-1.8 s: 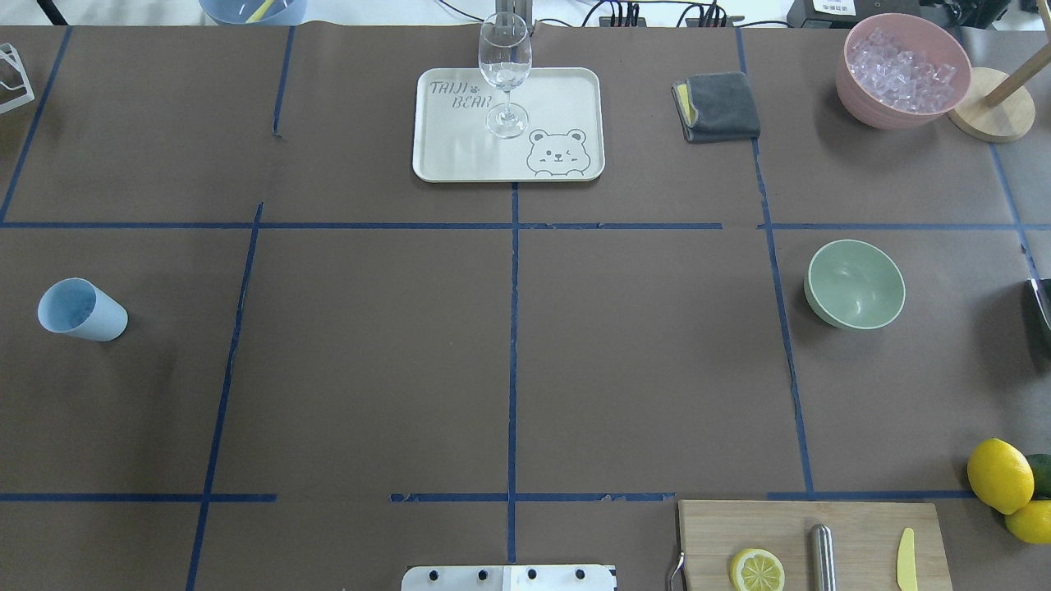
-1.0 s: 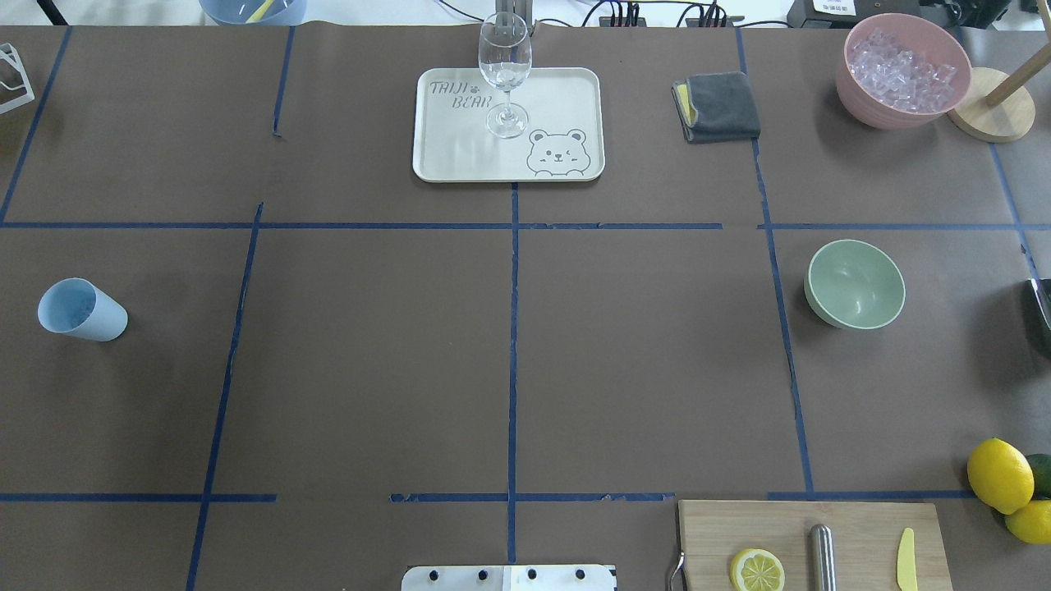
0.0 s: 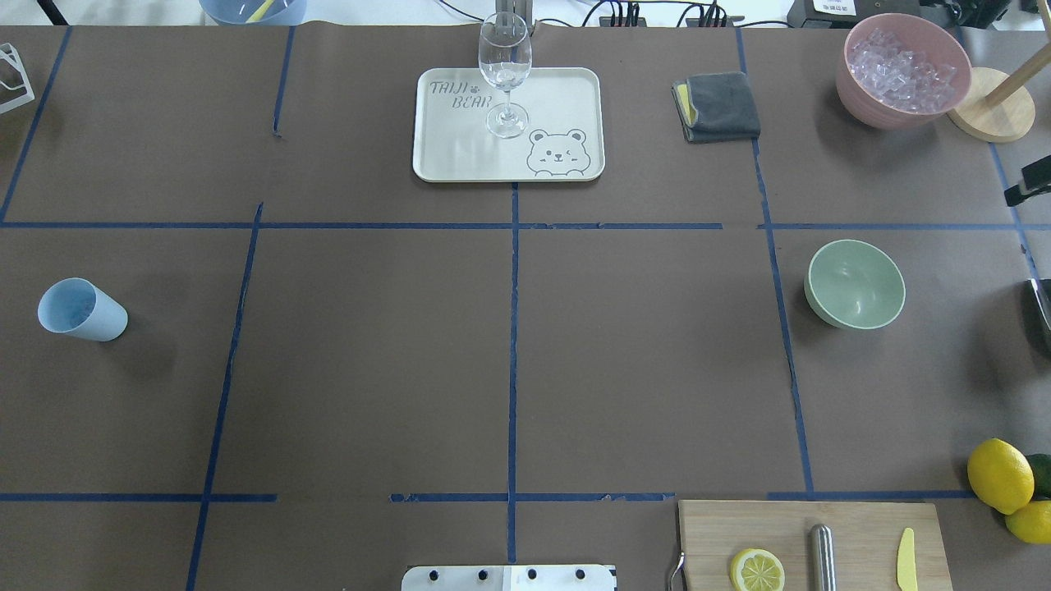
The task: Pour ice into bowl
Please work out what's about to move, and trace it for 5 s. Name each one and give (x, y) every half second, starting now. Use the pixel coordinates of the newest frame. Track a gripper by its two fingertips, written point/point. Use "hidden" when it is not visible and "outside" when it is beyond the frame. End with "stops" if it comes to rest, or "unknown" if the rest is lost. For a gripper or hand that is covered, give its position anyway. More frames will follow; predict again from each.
green bowl: (854, 286) (854, 286) (854, 286) (854, 286) (851, 285) (816, 283) (706, 280) (597, 277) (493, 277) (414, 294) (377, 302)
robot's left gripper: outside outside outside outside outside/(46, 278) outside/(45, 294) outside/(52, 323) (12, 368)/(79, 362) (39, 357)/(104, 352) (36, 343)/(102, 339) (40, 341)/(106, 337)
robot's right gripper: (1011, 200)/outside (902, 243)/(958, 250) (865, 280)/(920, 286) (861, 293)/(912, 298) (881, 300)/(886, 300) (867, 281)/(870, 282) (794, 246)/(796, 247) (669, 261)/(672, 262) (528, 302)/(531, 303) (443, 318)/(446, 319) (417, 315)/(420, 317)

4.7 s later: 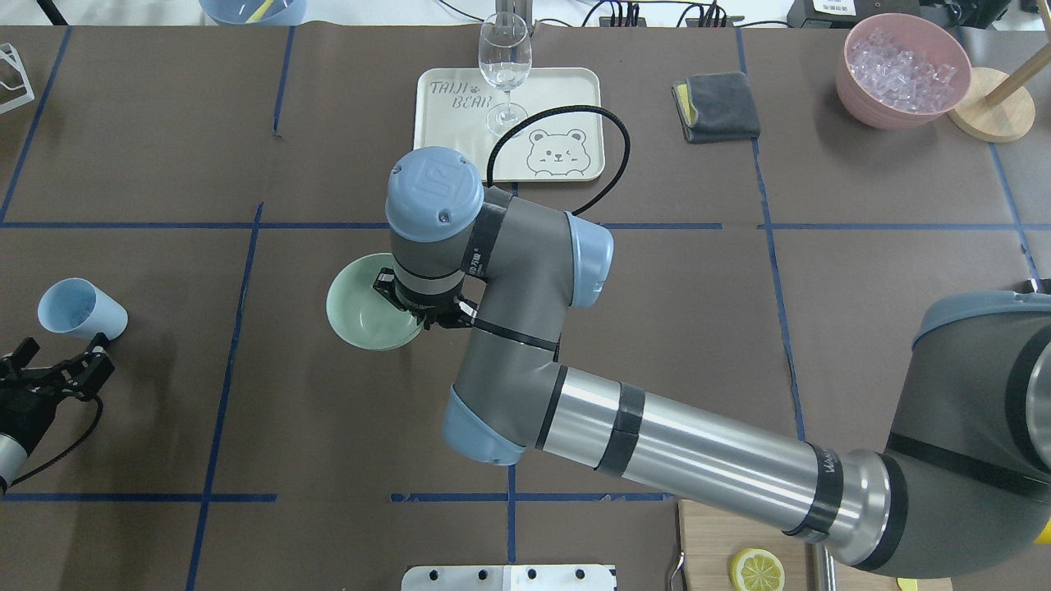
light blue cup: (82, 310) (82, 310) (82, 310) (82, 310) (82, 310) (82, 310) (84, 301) (88, 288) (91, 276) (109, 256) (171, 240)
robot's left gripper: (37, 342)/(103, 338) (54, 341)/(119, 338) (65, 339)/(130, 338) (49, 327)/(117, 325) (45, 313)/(113, 310) (52, 308)/(119, 303) (50, 303)/(117, 299) (60, 301)/(120, 297) (74, 282)/(124, 281) (99, 247)/(152, 253) (163, 226)/(216, 241)
robot's right gripper: (424, 321)/(428, 323) (416, 313)/(419, 314) (412, 313)/(419, 315) (392, 301)/(436, 317) (382, 298)/(441, 319) (387, 291)/(447, 313) (460, 271)/(523, 287) (504, 257)/(568, 270) (530, 251)/(595, 264) (602, 266)/(668, 274) (639, 273)/(703, 280)

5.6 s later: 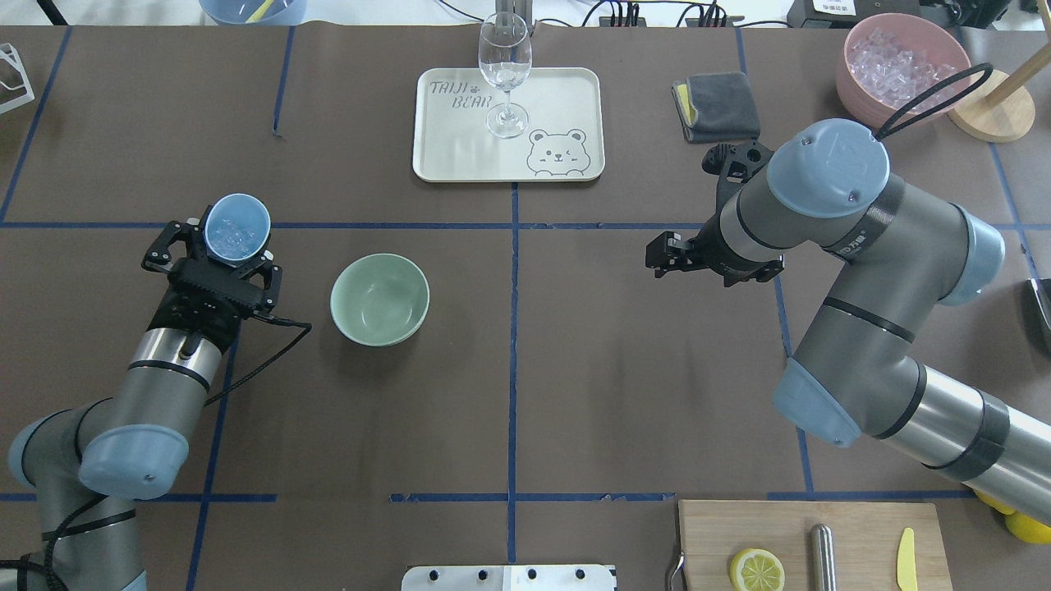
light blue cup: (236, 230) (299, 251) (316, 267) (305, 269) (298, 269) (294, 269) (290, 268) (290, 269) (293, 272) (297, 270) (302, 266)
small portion of ice cubes: (235, 240) (289, 254) hidden hidden (390, 303) stops
robot's left gripper: (218, 212)/(267, 235) (278, 232)/(316, 260) (305, 239)/(329, 271) (304, 237)/(312, 270) (302, 238)/(302, 271) (300, 238)/(298, 270) (296, 237)/(292, 269) (297, 236)/(292, 268) (289, 240)/(299, 271) (291, 249)/(323, 275) (276, 250)/(325, 267)
robot's right gripper: (659, 272)/(722, 280) (663, 272)/(726, 280) (674, 272)/(737, 281) (673, 265)/(736, 276) (667, 260)/(728, 272) (666, 260)/(727, 273) (664, 259)/(725, 273) (660, 259)/(721, 274) (640, 263)/(701, 279) (632, 266)/(693, 282) (629, 272)/(690, 288)

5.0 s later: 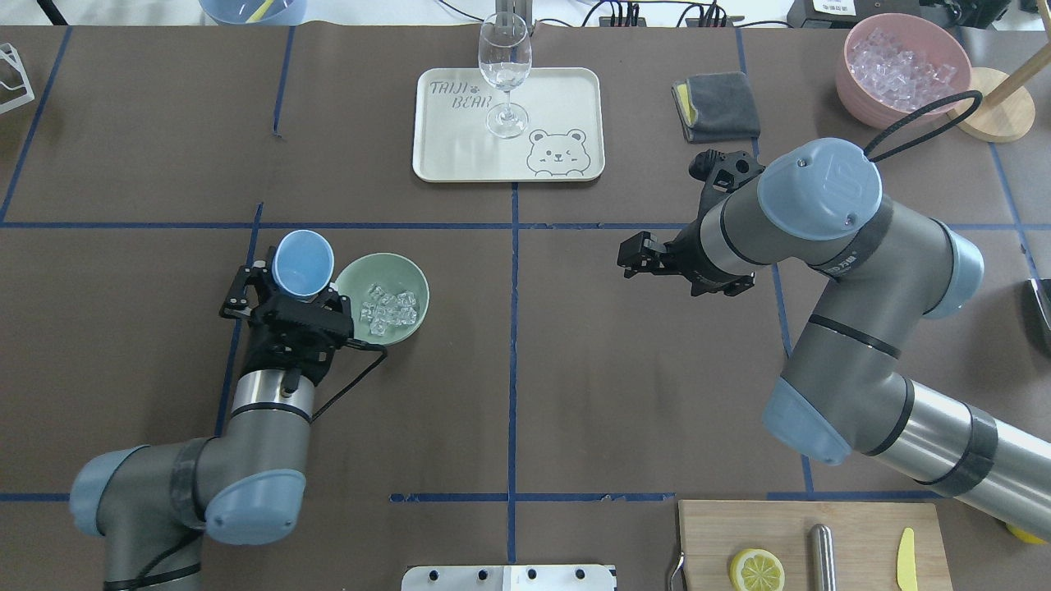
light blue cup: (302, 266) (204, 279) (116, 274) (82, 274) (86, 287) (83, 294) (82, 300) (84, 309) stops
robot's left gripper: (273, 251)/(322, 267) (186, 265)/(239, 277) (101, 261)/(156, 271) (76, 268)/(125, 273) (80, 285)/(124, 284) (75, 290)/(119, 290) (61, 295)/(124, 299) (50, 299)/(113, 304) (54, 305)/(115, 311) (50, 307)/(112, 315) (30, 298)/(93, 308)
robot's right gripper: (629, 272)/(690, 288) (612, 282)/(673, 299) (544, 285)/(605, 304) (490, 294)/(550, 313) (448, 301)/(509, 322) (430, 305)/(491, 326) (426, 314)/(488, 335) (426, 321)/(487, 341) (424, 328)/(485, 347) (401, 316)/(461, 334) (385, 302)/(445, 320)

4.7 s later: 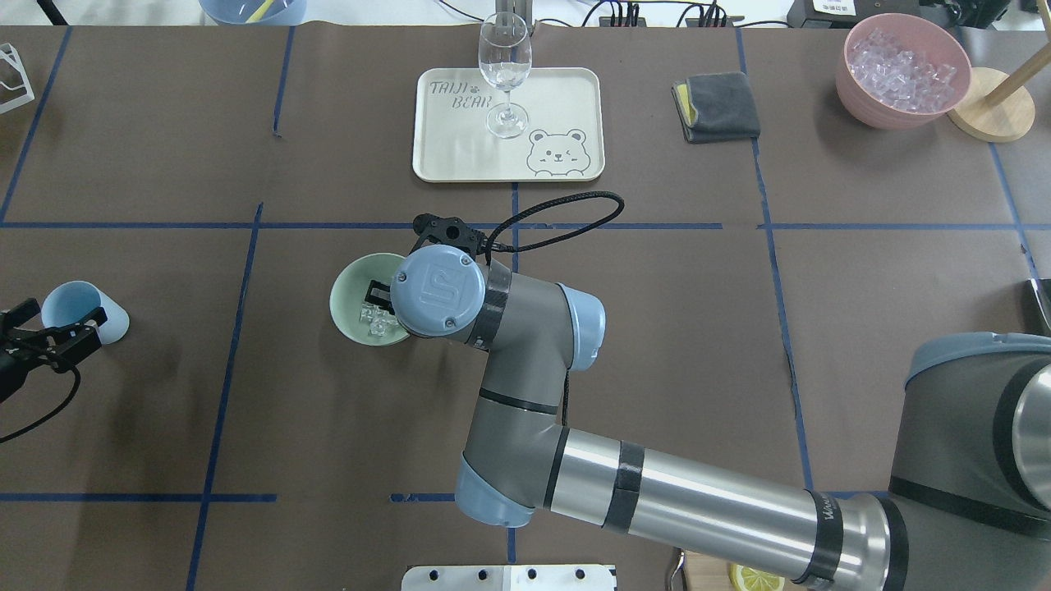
green bowl: (379, 300) (379, 300) (379, 300) (366, 295) (352, 281) (428, 266) (591, 246) (753, 224) (850, 246) (885, 270) (905, 287)
small portion of ice cubes: (388, 309) (388, 309) (385, 310) (363, 303) (357, 295) (433, 281) (586, 262) (738, 243) (832, 263) (865, 284) (884, 295)
robot's left gripper: (40, 304)/(103, 313) (22, 291)/(86, 301) outside/(64, 282) outside/(49, 266) outside/(10, 257) outside outside outside outside stops
robot's right gripper: (392, 306)/(452, 325) (384, 301)/(443, 319) (381, 301)/(439, 318) (399, 302)/(418, 307) (400, 293)/(403, 293) (472, 277)/(475, 278) (638, 252)/(641, 253) (791, 226)/(794, 226) (892, 243)/(895, 243) (925, 268)/(928, 268) (939, 287)/(962, 287)

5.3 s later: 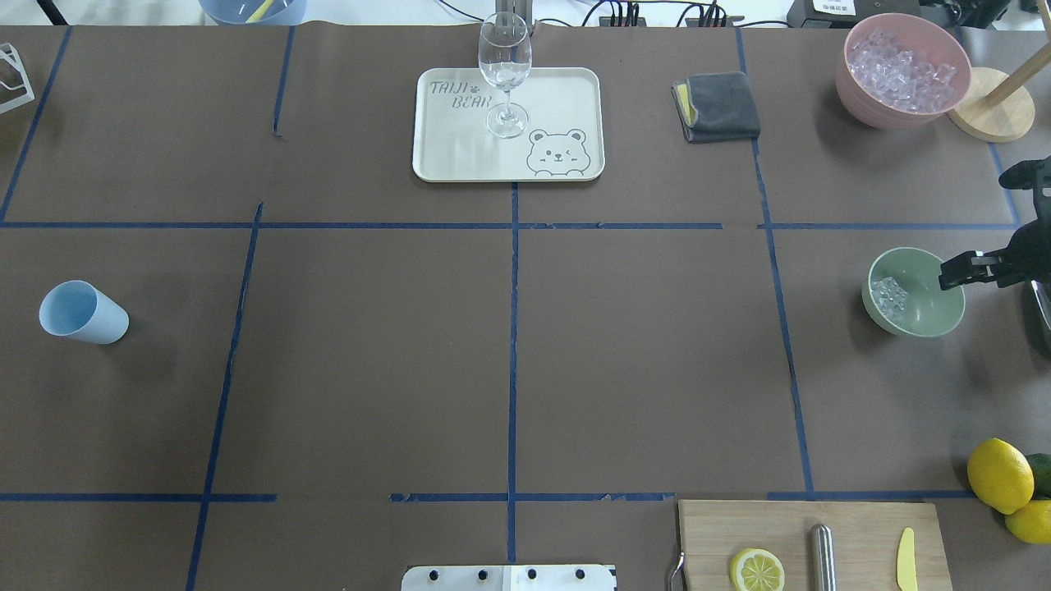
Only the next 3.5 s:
robot's right gripper: (946, 283)/(994, 281) (1041, 257)/outside outside outside outside outside outside outside

